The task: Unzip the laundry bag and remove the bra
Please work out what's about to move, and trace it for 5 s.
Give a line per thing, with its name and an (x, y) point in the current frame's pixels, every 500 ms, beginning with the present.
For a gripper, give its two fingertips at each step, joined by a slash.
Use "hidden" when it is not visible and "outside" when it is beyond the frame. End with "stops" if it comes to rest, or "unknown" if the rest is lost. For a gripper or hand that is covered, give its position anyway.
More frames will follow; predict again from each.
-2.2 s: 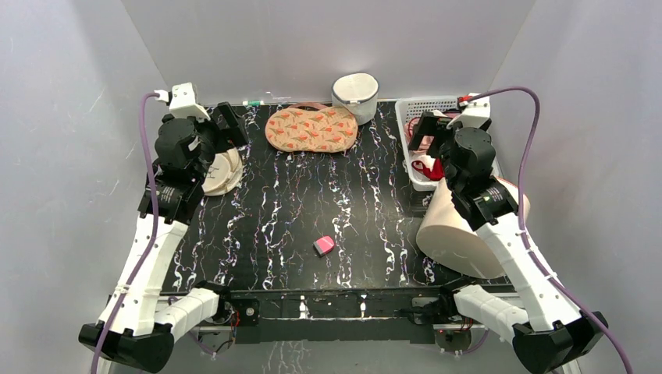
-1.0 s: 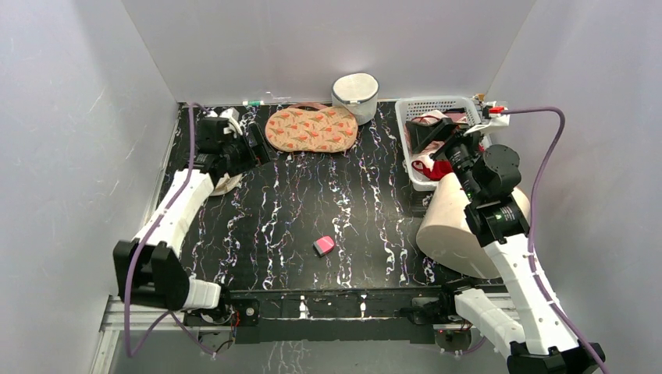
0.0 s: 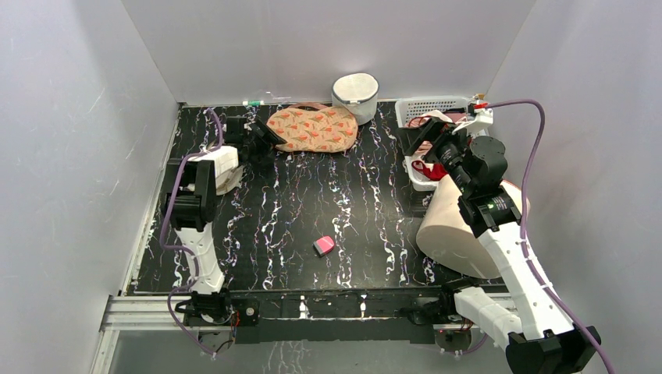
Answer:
peach floral laundry bag: (311, 129) (311, 129) (306, 150) (298, 185) (298, 192) (298, 192) (297, 192) (296, 190) (292, 187) stops
robot's left gripper: (273, 158)/(285, 142) (278, 145)/(281, 142) (272, 160)/(272, 160) (247, 203)/(260, 192) (267, 188)/(289, 185) (316, 197)/(325, 217) (324, 209)/(328, 224) (324, 212)/(327, 224) (322, 209)/(322, 210) (320, 196)/(320, 196) (318, 191)/(318, 191)
robot's right gripper: (399, 129)/(425, 132) (396, 130)/(422, 133) (368, 153)/(390, 155) (328, 185)/(349, 182) (340, 171)/(365, 167) (369, 158)/(396, 155) (376, 156)/(405, 154) (375, 156)/(403, 155) (374, 160)/(402, 158) (363, 178)/(388, 175) (339, 198)/(346, 196)

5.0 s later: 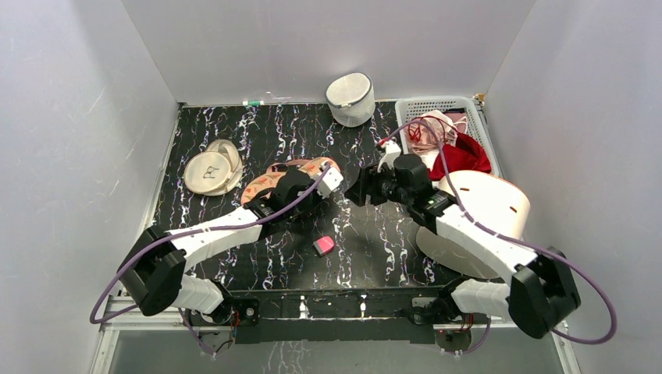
peach floral laundry bag: (291, 183) (292, 182) (292, 182) (292, 183) (293, 185) (297, 185) (299, 184) (298, 189) (297, 193) stops
robot's left gripper: (319, 193)/(319, 193) (318, 191)/(318, 191) (318, 191)/(318, 191) (318, 191)/(318, 191) (318, 191)/(318, 191) (319, 192)/(319, 192) (319, 194)/(323, 201) (326, 190)/(338, 205) (329, 198)/(337, 207) (329, 209)/(338, 217) (335, 215)/(338, 217)
robot's right gripper: (346, 193)/(359, 190) (328, 196)/(333, 195) (325, 193)/(327, 193) (322, 195)/(324, 194) (328, 193)/(328, 193) (347, 185)/(347, 185) (348, 183)/(348, 183) (343, 189)/(343, 189) (342, 201)/(342, 201) (345, 214)/(345, 214) (347, 219)/(347, 219)

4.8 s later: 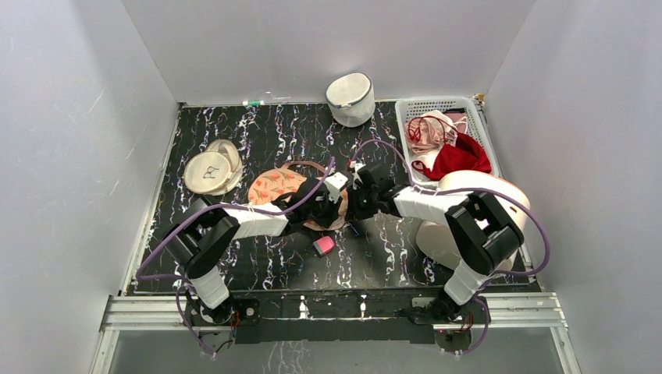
peach floral laundry bag: (298, 197) (300, 198) (304, 195) (305, 193) (303, 190) (306, 187) (306, 187) (305, 188) (304, 188) (306, 187) (312, 185)
robot's left gripper: (335, 215)/(338, 217) (338, 214)/(338, 214) (340, 212)/(340, 213) (333, 210)/(345, 222) (329, 211)/(343, 224) (329, 208)/(341, 218) (334, 212)/(339, 216) (333, 215)/(334, 216) (331, 215)/(332, 216) (321, 212)/(334, 222) (326, 215)/(343, 232)
robot's right gripper: (347, 218)/(347, 218) (358, 205)/(358, 205) (357, 195)/(357, 195) (359, 202)/(359, 202) (345, 213)/(345, 213) (346, 217)/(346, 217) (346, 217)/(346, 217) (350, 207)/(350, 207) (344, 195)/(344, 195) (348, 200)/(348, 200) (347, 210)/(347, 210)

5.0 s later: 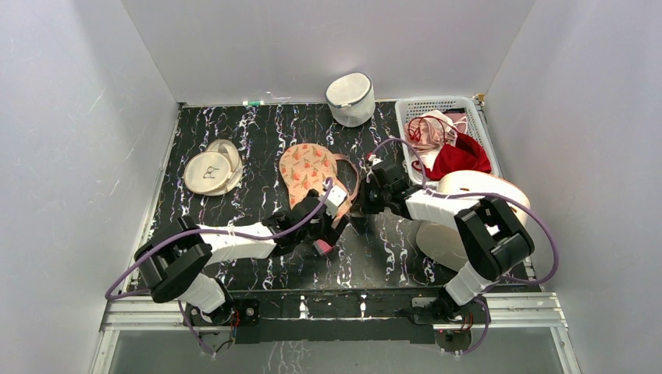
robot's left gripper: (323, 212)/(342, 229) (326, 213)/(338, 224) (328, 214)/(329, 215) (324, 218)/(324, 218) (323, 219)/(323, 219) (316, 222)/(322, 228) (324, 211)/(341, 227) (326, 207)/(337, 219) (329, 206)/(332, 209) (324, 213)/(324, 213) (319, 218)/(319, 218)
robot's right gripper: (351, 210)/(351, 210) (342, 214)/(342, 214) (345, 211)/(345, 211) (350, 201)/(350, 201) (352, 186)/(352, 186) (354, 190)/(354, 190) (348, 203)/(348, 203) (341, 206)/(341, 206) (342, 204)/(342, 204) (348, 205)/(348, 205) (359, 197)/(359, 197)

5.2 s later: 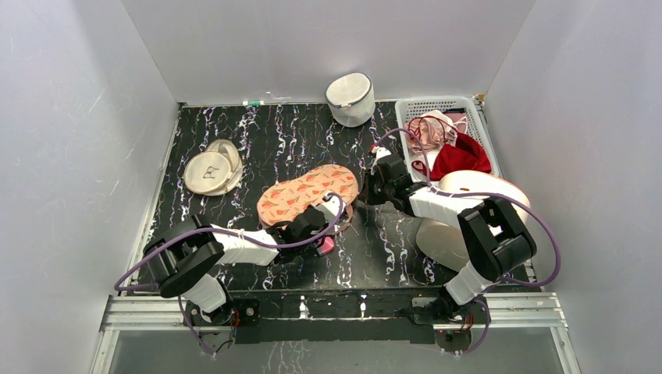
robot's left gripper: (319, 218)/(319, 218) (321, 213)/(331, 223) (335, 196)/(349, 210) (338, 196)/(349, 208) (340, 201)/(342, 203) (338, 206)/(338, 206) (338, 205)/(338, 205) (328, 211)/(337, 222) (337, 203)/(351, 217) (341, 204)/(348, 211) (339, 210)/(340, 211)

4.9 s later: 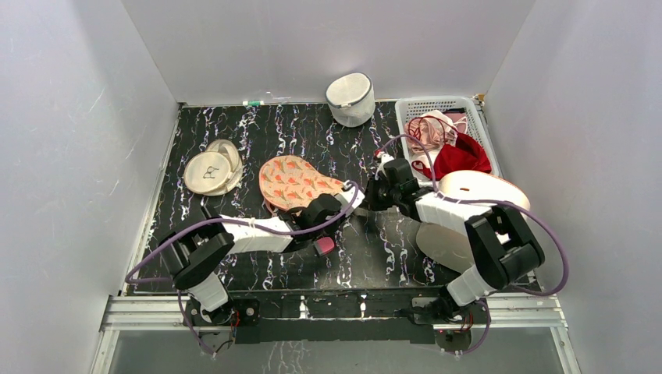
robot's left gripper: (338, 212)/(339, 213) (326, 216)/(330, 220) (334, 207)/(349, 222) (331, 214)/(333, 216) (325, 216)/(325, 216) (324, 218)/(324, 218) (328, 213)/(328, 213) (319, 194)/(342, 208) (244, 115)/(274, 112) (217, 133)/(248, 127) (212, 133)/(243, 128)
robot's right gripper: (359, 204)/(359, 204) (355, 203)/(355, 203) (349, 210)/(349, 210) (345, 211)/(345, 211) (346, 209)/(346, 209) (343, 202)/(343, 202) (345, 191)/(350, 190) (364, 171)/(383, 169) (345, 199)/(365, 193) (300, 216)/(320, 200) (286, 225)/(296, 209)

